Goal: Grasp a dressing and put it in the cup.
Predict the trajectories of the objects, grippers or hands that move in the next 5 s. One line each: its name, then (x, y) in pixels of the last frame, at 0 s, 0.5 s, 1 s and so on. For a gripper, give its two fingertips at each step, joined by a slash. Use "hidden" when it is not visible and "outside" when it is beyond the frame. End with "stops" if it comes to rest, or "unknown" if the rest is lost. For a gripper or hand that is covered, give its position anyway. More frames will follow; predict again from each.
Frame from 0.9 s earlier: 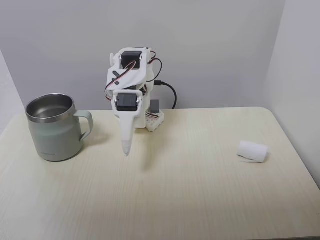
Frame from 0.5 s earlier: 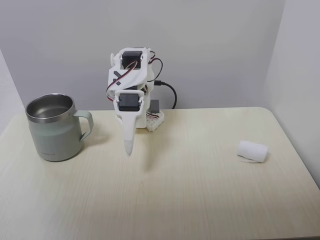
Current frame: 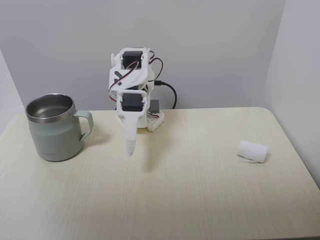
white rolled dressing: (253, 151) (253, 151) (253, 151) (253, 151) (253, 151) (255, 151) (255, 151) (260, 127) (222, 99) (131, 80) (60, 81)
white robot gripper: (130, 157)/(130, 154) (138, 134)/(143, 132) (183, 131)/(200, 127) (226, 138)/(245, 131) (244, 152)/(256, 144) (251, 154)/(258, 146) (253, 154)/(258, 146) (254, 130)/(264, 122) (215, 102)/(230, 99) (129, 81)/(141, 85) (64, 80)/(60, 83)

